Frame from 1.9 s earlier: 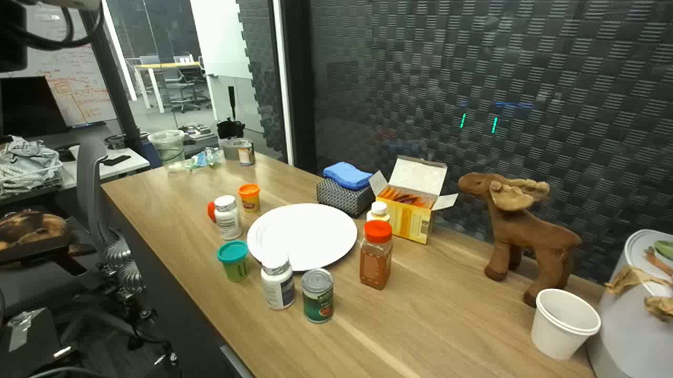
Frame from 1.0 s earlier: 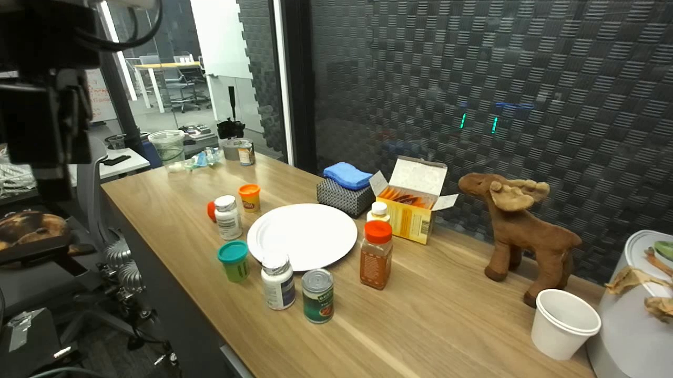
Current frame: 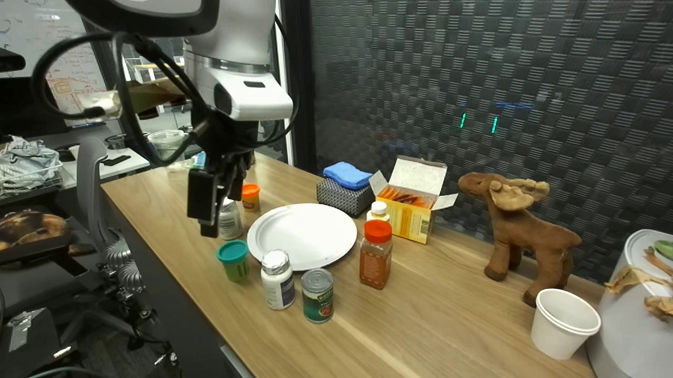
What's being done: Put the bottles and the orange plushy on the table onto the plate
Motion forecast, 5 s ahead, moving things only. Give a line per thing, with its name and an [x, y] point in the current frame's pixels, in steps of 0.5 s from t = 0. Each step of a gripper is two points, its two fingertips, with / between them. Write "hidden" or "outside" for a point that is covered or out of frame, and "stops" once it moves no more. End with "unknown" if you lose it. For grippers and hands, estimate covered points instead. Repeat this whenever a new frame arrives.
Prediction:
white pill bottle with blue label: [278, 280] [278, 280] [278, 280] [278, 280] [278, 280] [278, 278] [269, 239] [267, 180] [283, 175] [304, 196] [314, 209]
gripper: [212, 236]/[234, 202] [211, 250]/[237, 216] [213, 252]/[239, 217] [248, 261]/[272, 223] [261, 280]/[284, 244] [271, 275]/[283, 257] [261, 244]/[274, 226] [259, 170]/[268, 157] [278, 166]/[283, 156] [303, 191]/[308, 182] [316, 209]/[321, 199]

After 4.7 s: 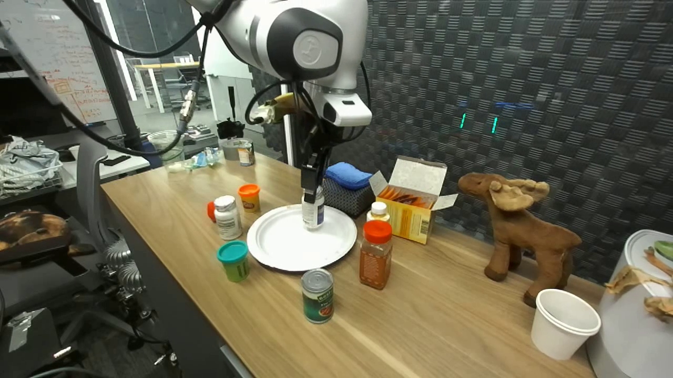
green tub with teal lid: [234, 260] [234, 260] [234, 260] [234, 260] [234, 260] [234, 260] [234, 260] [234, 260] [236, 253] [239, 242] [242, 231]
gripper: [310, 203]/[316, 193] [318, 211]/[325, 198] [298, 216]/[308, 193] [255, 252]/[262, 223] [210, 276]/[217, 243] [210, 262]/[211, 231] [217, 262]/[215, 230] [231, 262]/[225, 231] [234, 271]/[229, 243] [233, 272]/[230, 254] [241, 242]/[239, 224]

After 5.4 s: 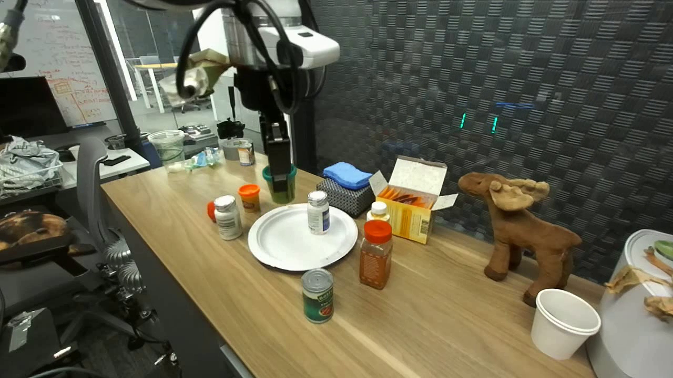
green tub with teal lid: [281, 184] [294, 198] [305, 212] [316, 224] [327, 229] [334, 233] stops
gripper: [282, 191]/[278, 176] [296, 207]/[291, 192] [307, 220]/[302, 205] [317, 233]/[312, 217] [332, 237]/[326, 221] [339, 246]/[331, 225] [330, 256]/[319, 226] [312, 227]/[303, 193] [230, 225]/[228, 196] [207, 227]/[209, 200] [229, 228]/[231, 199]

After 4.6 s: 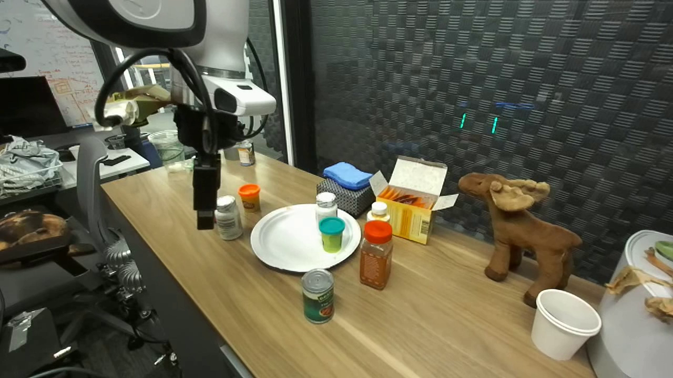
tin can with green label: [318, 295] [318, 295] [318, 295] [318, 295] [318, 295] [321, 298] [323, 277] [320, 237] [303, 234] [301, 238] [305, 242]
gripper: [207, 228]/[209, 200] [244, 229]/[244, 199] [301, 259]/[296, 221] [309, 286]/[303, 245] [315, 303]/[309, 262] [319, 301]/[315, 280] [341, 299]/[333, 280] [326, 236]/[315, 226] [306, 234]/[293, 226] [309, 237]/[295, 229] [313, 241]/[299, 233]

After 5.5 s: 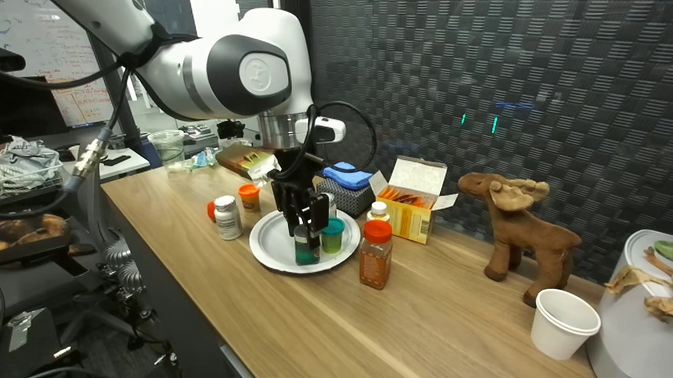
gripper: [314, 247]/[296, 236] [277, 223]/[258, 210] [209, 182]/[196, 173] [212, 176]/[198, 165] [214, 201]/[199, 187] [222, 202]/[208, 186] [234, 202]/[220, 185] [235, 210]/[221, 193] [234, 213]/[222, 198] [229, 214]/[222, 206] [221, 198]/[215, 190]

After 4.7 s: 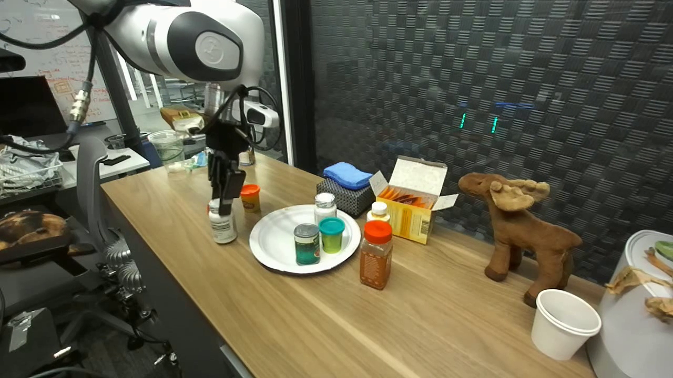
white pill bottle with grey label: [222, 220] [240, 220] [258, 220] [275, 220] [289, 219] [301, 220] [307, 223] stops
gripper: [225, 214]/[219, 206] [227, 189]/[220, 181] [257, 194]/[252, 184] [275, 216]/[273, 204] [288, 217]/[288, 205] [299, 217]/[300, 205] [307, 222]/[308, 209] [300, 211]/[298, 188] [260, 181]/[254, 163] [241, 179]/[233, 163] [244, 190]/[237, 173]

